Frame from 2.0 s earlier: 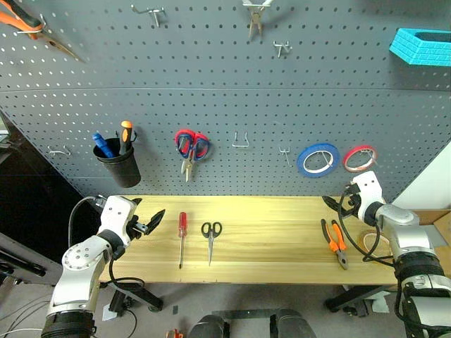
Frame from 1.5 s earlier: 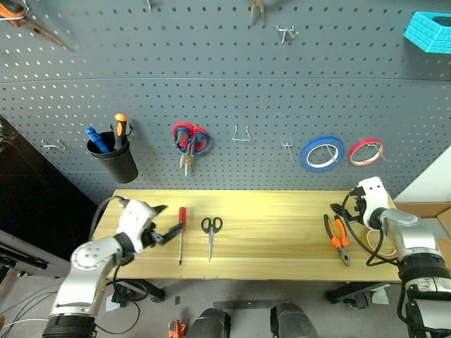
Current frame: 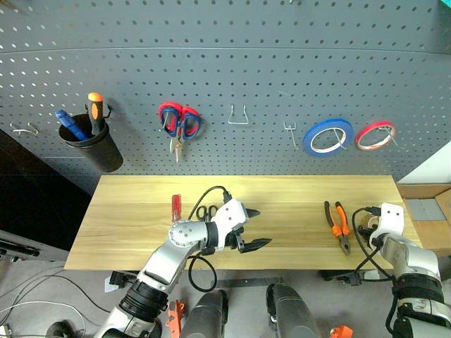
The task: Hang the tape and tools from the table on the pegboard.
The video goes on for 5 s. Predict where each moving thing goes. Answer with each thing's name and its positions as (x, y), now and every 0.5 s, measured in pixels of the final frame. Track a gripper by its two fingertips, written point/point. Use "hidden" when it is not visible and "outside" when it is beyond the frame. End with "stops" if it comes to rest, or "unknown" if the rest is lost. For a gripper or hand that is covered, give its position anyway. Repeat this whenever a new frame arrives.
yellow tape roll: (374, 225) (371, 230) (324, 161) (289, 146) (272, 144) (264, 148) (272, 145) (275, 137) (275, 134) (274, 134) (277, 137)
orange and black pliers: (338, 227) (338, 225) (329, 219) (325, 219) (323, 225) (322, 227) (322, 222) (325, 215) (312, 207) (278, 192) (221, 82)
black-handled scissors: (206, 223) (204, 222) (198, 229) (197, 231) (197, 234) (197, 234) (201, 232) (201, 224) stops
red-handled screwdriver: (175, 219) (173, 219) hidden (167, 234) (168, 237) (168, 239) (171, 230) (170, 224) (168, 222) hidden hidden
left gripper: (261, 213)/(272, 239) (253, 192)/(266, 217) (245, 173)/(260, 196) (233, 171)/(251, 192) (222, 170)/(242, 189) (218, 171)/(240, 191) (224, 207)/(242, 227) (222, 214)/(239, 236) (218, 207)/(236, 228) (211, 186)/(231, 206) (192, 158)/(221, 173)
right gripper: (359, 229)/(376, 224) (352, 237)/(366, 232) (305, 177)/(314, 173) (271, 164)/(280, 158) (256, 161)/(265, 156) (253, 167)/(274, 158) (295, 209)/(323, 203) (311, 217)/(334, 214) (302, 215)/(318, 211) (270, 201)/(286, 188) (213, 106)/(238, 85)

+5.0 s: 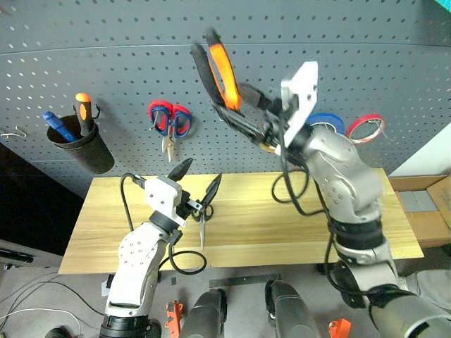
orange and black pliers: (221, 82) (206, 65) (216, 79) (222, 97) (230, 104) (230, 104) (231, 104) (230, 104) (229, 105) (230, 105) (237, 104)
black-handled scissors: (202, 223) (202, 224) (203, 224) (205, 223) (204, 224) (203, 224) (204, 223) (203, 224) (200, 223) (193, 209) (184, 157)
left gripper: (192, 158)/(221, 173) (179, 158)/(211, 170) (178, 161)/(210, 173) (176, 165)/(207, 176) (182, 189)/(208, 196) (186, 210)/(209, 214) (188, 228)/(210, 229) (196, 227)/(208, 227) (197, 225)/(202, 225) (188, 213)/(194, 214) (180, 164)/(187, 167)
right gripper: (213, 106)/(238, 85) (196, 80)/(221, 68) (206, 93)/(229, 83) (204, 102)/(236, 89) (224, 121)/(257, 102) (233, 171)/(258, 147) (236, 224)/(254, 199) (239, 227)/(256, 202) (236, 218)/(254, 192) (225, 208)/(241, 179) (211, 199)/(226, 165)

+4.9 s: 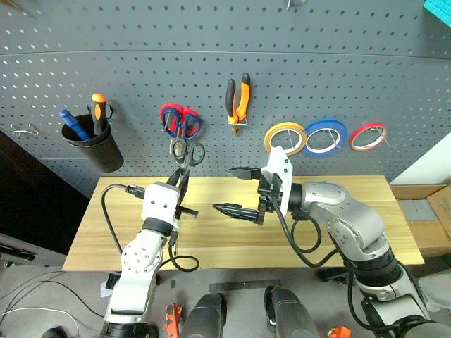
orange and black pliers: (237, 104) (235, 106) (235, 107) (233, 107) (233, 107) (232, 108) (234, 108) (231, 108) (229, 108) (235, 108) (242, 108)
black-handled scissors: (185, 161) (180, 143) (168, 146) (173, 143) (175, 138) (175, 138) (177, 139) (174, 139) (173, 138) (178, 138) (183, 137)
red-handled screwdriver: (175, 222) (174, 223) (175, 224) (175, 224) (175, 224) (175, 224) (175, 224) (175, 225) (175, 225) (148, 154) (86, 73)
left gripper: (181, 168)/(188, 170) (176, 152)/(184, 154) (165, 156)/(173, 157) (171, 154)/(178, 155) (174, 142)/(180, 143) (157, 167)/(188, 167) (157, 208)/(184, 208) (165, 214)/(180, 214) (171, 218)/(178, 218) (144, 150)/(153, 149) (79, 68)/(97, 66)
right gripper: (212, 206)/(226, 171) (206, 172)/(227, 142) (213, 160)/(233, 133) (214, 159)/(235, 133) (214, 160)/(235, 133) (213, 168)/(233, 140) (213, 197)/(231, 168) (220, 210)/(237, 181) (223, 217)/(239, 189) (203, 208)/(214, 170) (191, 179)/(206, 144)

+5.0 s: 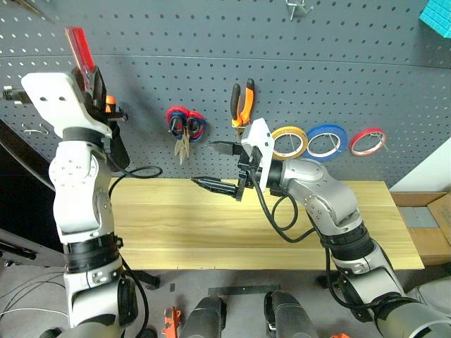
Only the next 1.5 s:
red-handled screwdriver: (86, 73) (73, 76) (91, 111) (109, 132)
left gripper: (79, 68)/(97, 66) (65, 72)/(83, 71) (43, 76)/(80, 73) (40, 76)/(87, 70)
right gripper: (191, 179)/(206, 144) (183, 157)/(204, 125) (181, 150)/(203, 118) (182, 154)/(203, 120)

